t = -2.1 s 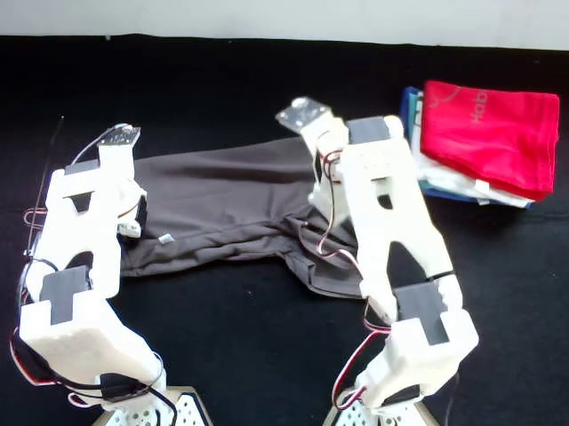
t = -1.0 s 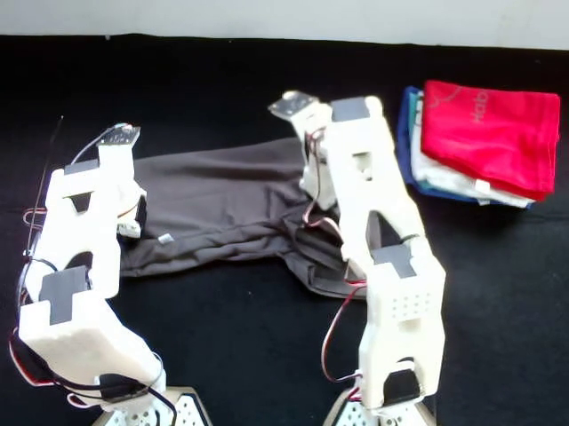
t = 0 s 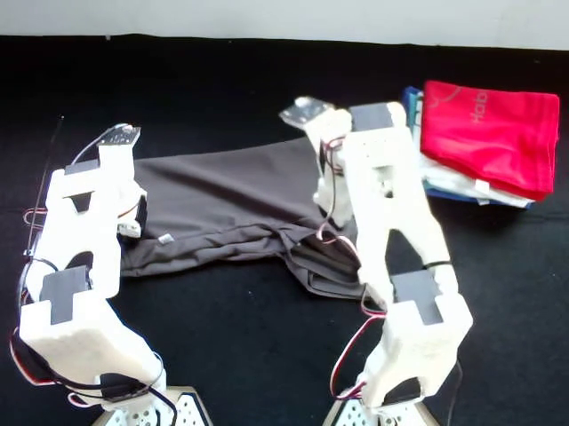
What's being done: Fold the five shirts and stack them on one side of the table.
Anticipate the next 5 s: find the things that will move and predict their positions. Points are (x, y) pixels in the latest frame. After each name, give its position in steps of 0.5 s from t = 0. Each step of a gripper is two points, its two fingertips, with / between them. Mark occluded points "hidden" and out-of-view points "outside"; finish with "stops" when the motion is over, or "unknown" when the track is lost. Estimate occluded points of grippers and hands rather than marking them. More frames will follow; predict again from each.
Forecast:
left gripper: (122, 244)/(129, 244) (122, 244)/(129, 244) (122, 244)/(129, 244) (122, 244)/(129, 244) (122, 244)/(129, 244) (123, 251)/(130, 251) (114, 256)/(121, 255) (109, 264)/(116, 263) (121, 285)/(128, 285) (97, 260)/(104, 258) (103, 236)/(110, 233)
right gripper: (333, 224)/(340, 221) (323, 259)/(331, 256) (326, 222)/(334, 219) (320, 265)/(328, 263) (338, 266)/(346, 264) (351, 250)/(359, 248) (368, 237)/(376, 235) (367, 231)/(375, 229) (307, 246)/(315, 243) (296, 263)/(304, 258) (325, 263)/(333, 259)

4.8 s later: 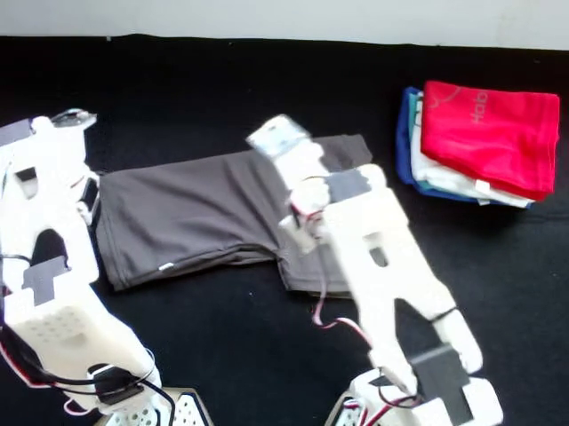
dark grey shirt: (245, 211) (245, 211) (245, 210) (245, 210) (245, 210) (245, 212) (244, 212) (240, 208) (236, 206) stops
left gripper: (87, 233)/(94, 231) (127, 239)/(134, 237) (121, 229)/(128, 227) (117, 216)/(124, 214) (97, 234)/(104, 231) (110, 261)/(117, 259) (127, 275)/(134, 274) stops
right gripper: (306, 248)/(314, 244) (353, 285)/(361, 282) (379, 286)/(387, 284) (356, 302)/(368, 298) (337, 307)/(356, 297) (334, 299)/(349, 291) (341, 277)/(348, 273) (348, 236)/(355, 233) (341, 190)/(348, 188) (327, 187)/(338, 184) (301, 197)/(311, 193)

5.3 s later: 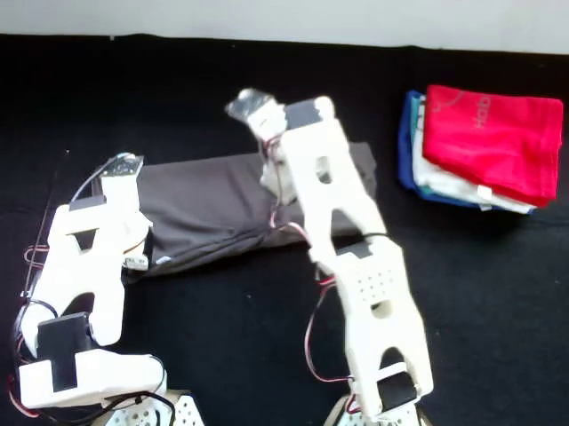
dark grey shirt: (235, 205) (235, 205) (235, 205) (235, 205) (212, 208) (207, 208) (208, 207) (210, 207) (214, 207) stops
left gripper: (128, 275)/(135, 275) (100, 248)/(108, 246) (108, 229)/(121, 225) (113, 226)/(129, 223) (83, 223)/(91, 220) (115, 211)/(122, 210) (165, 198)/(171, 198) (214, 185)/(221, 186) (250, 184)/(263, 184) (215, 186)/(232, 185) (184, 199)/(194, 197)
right gripper: (283, 202)/(293, 198) (314, 170)/(326, 165) (361, 212)/(376, 207) (372, 222)/(387, 217) (369, 220)/(384, 216) (373, 243)/(387, 239) (378, 271)/(392, 268) (384, 300)/(397, 297) (385, 305)/(398, 303) stops

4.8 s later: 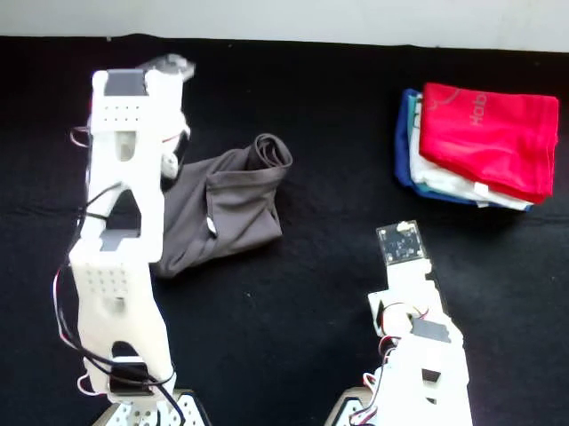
dark grey shirt: (216, 206) (218, 207) (221, 206) (221, 206) (223, 209) (224, 211) stops
left gripper: (161, 192)/(172, 189) (219, 209)/(228, 208) (259, 204)/(268, 204) (233, 201)/(241, 202) (256, 219)/(264, 220) (272, 219)/(280, 220) (265, 195)/(273, 196) (259, 163)/(267, 164) (274, 179)/(282, 180) (225, 152)/(233, 153) (183, 177)/(191, 177)
right gripper: (385, 305)/(398, 303) (385, 305)/(398, 303) (385, 305)/(398, 303) (385, 305)/(398, 303) (385, 305)/(398, 303) (385, 305)/(398, 303) (385, 305)/(398, 303) (385, 305)/(398, 303) (385, 305)/(398, 303) (385, 305)/(398, 303) (351, 223)/(364, 219)

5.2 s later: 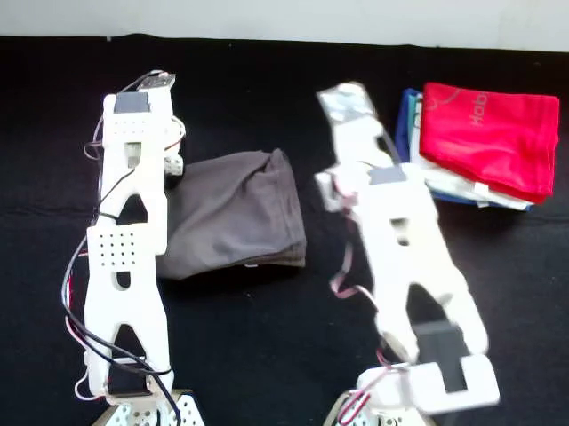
dark grey shirt: (225, 214) (219, 211) (216, 209) (216, 209) (216, 209) (216, 209) (216, 209) (215, 209) (207, 207) (199, 205) (199, 205)
left gripper: (166, 187)/(174, 186) (152, 186)/(160, 184) (145, 185)/(153, 184) (145, 185)/(153, 184) (145, 185)/(153, 184) (145, 185)/(153, 184) (145, 185)/(153, 184) (141, 185)/(149, 183) (122, 183)/(129, 180) (102, 180)/(109, 178) (103, 179)/(110, 176)
right gripper: (338, 190)/(350, 185) (270, 172)/(280, 166) (279, 165)/(289, 161) (273, 149)/(282, 145) (254, 149)/(264, 145) (259, 143)/(269, 138) (272, 143)/(285, 138) (280, 156)/(296, 151) (264, 164)/(284, 156) (248, 171)/(273, 161) (232, 193)/(257, 180)

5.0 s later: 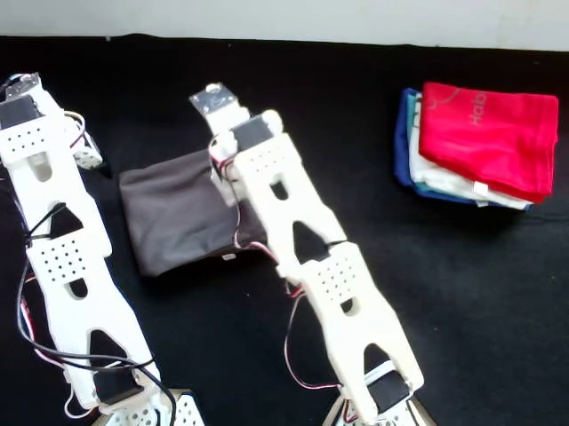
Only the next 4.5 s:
dark grey shirt: (199, 205) (199, 205) (208, 205) (275, 179) (386, 149) (400, 167) (433, 119) (470, 115) (470, 133) (480, 139)
right gripper: (232, 193)/(257, 180) (228, 194)/(242, 187) (235, 193)/(243, 189) (296, 168)/(304, 165) (406, 140)/(414, 140) (420, 162)/(428, 163) (429, 121)/(437, 122) (483, 114)/(491, 116) (507, 131)/(515, 133) (521, 135)/(529, 138)

